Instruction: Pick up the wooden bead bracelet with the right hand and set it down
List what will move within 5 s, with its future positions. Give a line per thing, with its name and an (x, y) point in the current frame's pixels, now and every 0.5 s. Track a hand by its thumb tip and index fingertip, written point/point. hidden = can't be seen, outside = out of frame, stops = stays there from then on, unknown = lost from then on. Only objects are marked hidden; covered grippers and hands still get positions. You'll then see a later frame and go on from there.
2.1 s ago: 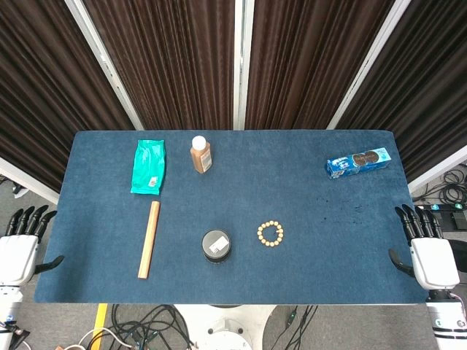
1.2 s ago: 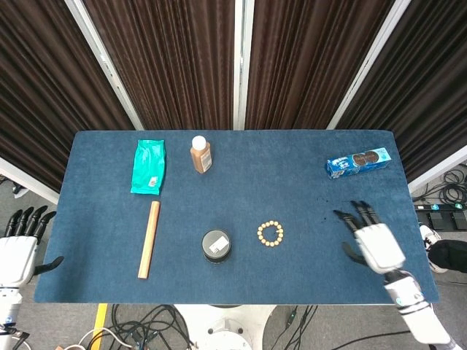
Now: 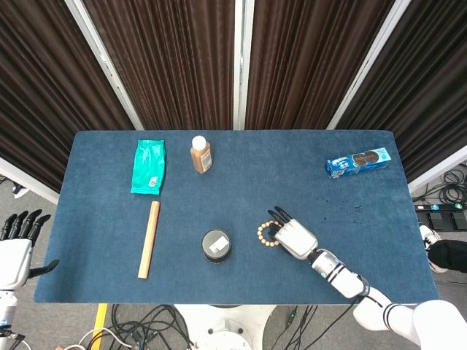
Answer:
wooden bead bracelet: (270, 233) (271, 233) (285, 236) (292, 230) (295, 235) (301, 227) (304, 225) (305, 225) (307, 223) (307, 221) (302, 219)
left robot hand: (58, 260)/(51, 215) (58, 261)/(50, 216) (63, 260)/(57, 214) (66, 260)/(60, 214) stops
right robot hand: (279, 244)/(269, 230) (278, 241)/(272, 231) (287, 236)/(283, 228) (296, 220)/(285, 232) (317, 215)/(287, 244) (304, 215)/(294, 240) (299, 214)/(297, 237) (300, 213)/(295, 225) (301, 212)/(293, 216) (301, 211)/(293, 218) (300, 211)/(293, 230)

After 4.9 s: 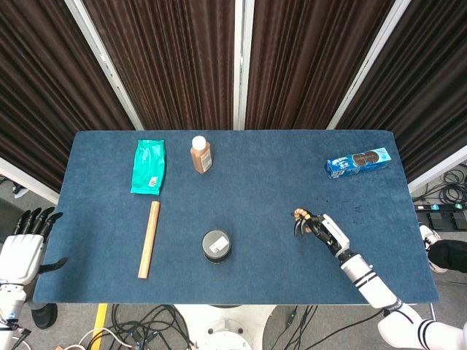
right robot hand: (301, 211)/(294, 230) (298, 209)/(289, 229) (294, 211)/(285, 225) (289, 212)/(288, 227) (294, 206)/(295, 228) (293, 206)/(297, 231) (291, 208)/(298, 231) (295, 209)/(300, 231) (300, 213)/(299, 231) (300, 215)/(297, 231) (297, 225)/(293, 226)

